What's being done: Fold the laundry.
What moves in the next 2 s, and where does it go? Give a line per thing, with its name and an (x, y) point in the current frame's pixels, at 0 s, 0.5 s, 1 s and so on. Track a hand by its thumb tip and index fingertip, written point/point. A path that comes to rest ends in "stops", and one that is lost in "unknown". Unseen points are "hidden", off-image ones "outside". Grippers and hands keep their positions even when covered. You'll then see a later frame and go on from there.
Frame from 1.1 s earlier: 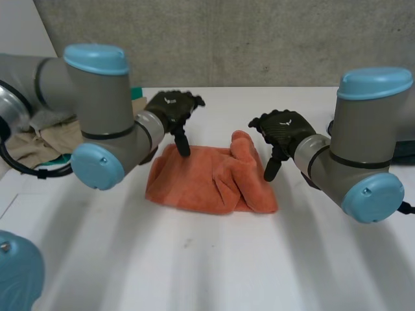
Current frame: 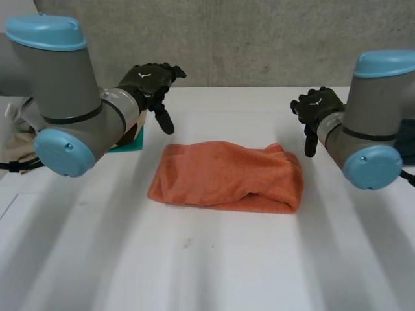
orange towel: (227, 178) (227, 178) (235, 176) (259, 183) (249, 187)
left black five-fingered robot hand: (170, 132)/(185, 76) (172, 198)/(199, 164) (167, 183)/(188, 154) (151, 175)/(175, 130) (164, 148)/(187, 90)
right black five-fingered robot hand: (310, 155)/(293, 110) (289, 211)/(281, 177) (307, 194)/(302, 178) (301, 179)/(286, 160) (261, 164)/(244, 114)

